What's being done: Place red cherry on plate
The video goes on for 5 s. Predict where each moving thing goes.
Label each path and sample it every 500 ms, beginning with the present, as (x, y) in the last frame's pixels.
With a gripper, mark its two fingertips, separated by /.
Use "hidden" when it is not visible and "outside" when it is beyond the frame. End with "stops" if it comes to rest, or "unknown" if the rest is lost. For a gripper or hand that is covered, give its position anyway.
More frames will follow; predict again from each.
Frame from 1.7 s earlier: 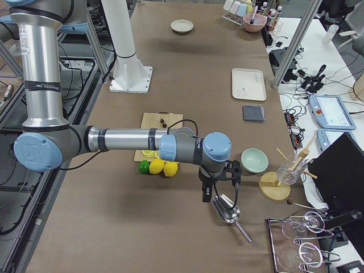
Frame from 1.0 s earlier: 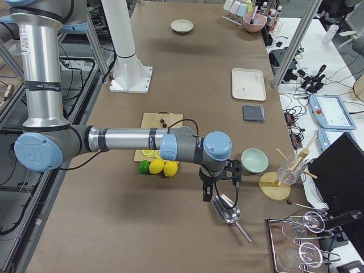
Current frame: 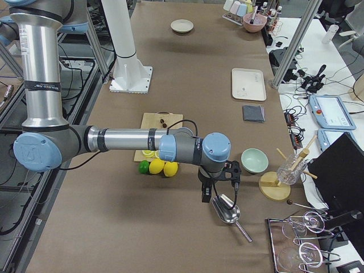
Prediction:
robot's left gripper: outside outside outside outside outside (192, 4)/(191, 6) (184, 10)/(182, 13) (184, 17)/(181, 19) (184, 22)/(181, 24) stops

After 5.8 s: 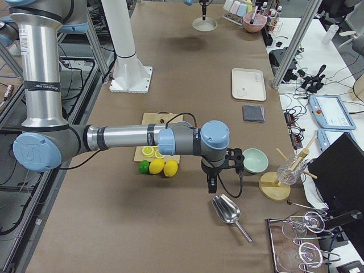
round cream plate: (205, 24) (210, 40) (210, 55) (200, 70) (197, 76) stops
robot's left gripper: (202, 21)/(202, 21) (209, 34)/(209, 34) (205, 54)/(205, 54) (192, 68)/(193, 69) (191, 70)/(191, 70) (192, 68)/(193, 69) (203, 55)/(205, 58) (210, 50)/(212, 54) stops
robot's right gripper: (210, 169)/(211, 189) (211, 164)/(213, 184) (211, 160)/(213, 181) (213, 156)/(216, 176) (216, 126)/(217, 142) (211, 110)/(211, 124) (200, 106)/(198, 119) (186, 105)/(181, 117) (172, 112)/(165, 122) (167, 114)/(160, 123) (165, 119)/(162, 122)

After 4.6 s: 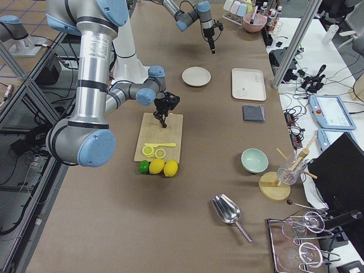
pair of dark red cherries: (163, 123) (166, 120) (168, 118) (177, 106) (190, 87) (200, 75) (199, 76) stops
robot's left gripper: (210, 50)/(212, 54) (211, 50)/(212, 54) (211, 50)/(212, 54) (213, 48)/(214, 52) (219, 40)/(218, 45) (219, 37)/(218, 43) (219, 36)/(218, 42) (219, 37)/(218, 43) (219, 37)/(219, 43) (219, 37)/(219, 43) (217, 28)/(215, 33)
robot's right gripper: (166, 116)/(161, 122) (164, 119)/(162, 122) (163, 119)/(163, 119) (174, 107)/(174, 107) (189, 82)/(189, 83) (199, 73)/(199, 74) (198, 75)/(198, 75) (193, 73)/(193, 73) (195, 73)/(195, 73) (197, 69)/(195, 75) (197, 66)/(194, 76)

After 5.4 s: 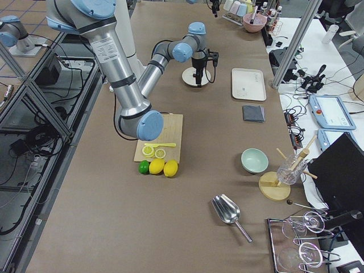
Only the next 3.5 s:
robot's left gripper: (216, 11)/(214, 17) outside/(211, 1) outside outside outside stops
robot's right gripper: (201, 78)/(200, 88) (206, 111)/(208, 124) (205, 152)/(208, 169) (201, 174)/(203, 193) (198, 180)/(198, 200) stops

